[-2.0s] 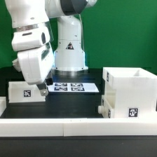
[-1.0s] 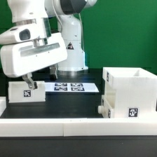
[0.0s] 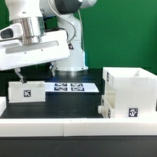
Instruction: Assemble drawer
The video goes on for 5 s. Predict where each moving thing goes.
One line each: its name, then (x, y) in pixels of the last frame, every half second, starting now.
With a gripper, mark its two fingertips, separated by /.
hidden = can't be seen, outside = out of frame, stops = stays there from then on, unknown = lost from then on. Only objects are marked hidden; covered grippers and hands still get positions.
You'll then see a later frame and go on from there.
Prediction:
white drawer tray with knob: (27, 92) (27, 92) (27, 92) (27, 92) (30, 92) (33, 92) (38, 90) (47, 87) (49, 90) (55, 91) (65, 93)
gripper: (26, 83)/(48, 78) (25, 83)/(47, 80) (27, 86)/(49, 84) (28, 94)/(49, 91) (34, 94)/(45, 93) (41, 93)/(43, 93) (58, 89)/(59, 89) (63, 86)/(64, 86) (59, 89)/(60, 89) (59, 89)/(60, 89) (67, 91)/(67, 91)

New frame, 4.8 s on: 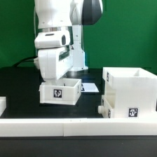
white drawer tray with knob: (61, 91) (71, 94) (77, 93) (84, 96) (87, 96) (89, 96) (92, 95) (95, 94) (100, 94) (105, 94) (105, 94)
gripper: (62, 90)/(62, 90) (71, 92)/(71, 92) (74, 91)/(74, 90) (78, 93)/(78, 92) (80, 93)/(80, 92) (80, 93)/(80, 92) (81, 91)/(81, 90) (86, 92)/(85, 91) (89, 91)/(89, 91) (95, 92)/(95, 91) (97, 94)/(95, 90)

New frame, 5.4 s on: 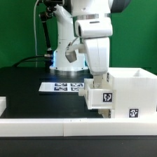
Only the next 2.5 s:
white drawer tray with knob: (105, 94) (105, 94) (108, 94) (112, 94) (119, 94) (125, 94)
gripper: (98, 89)/(94, 83) (88, 77)/(85, 71) (79, 83)/(75, 75) (87, 99)/(81, 88) (96, 100)/(90, 89) (106, 102)/(101, 92)

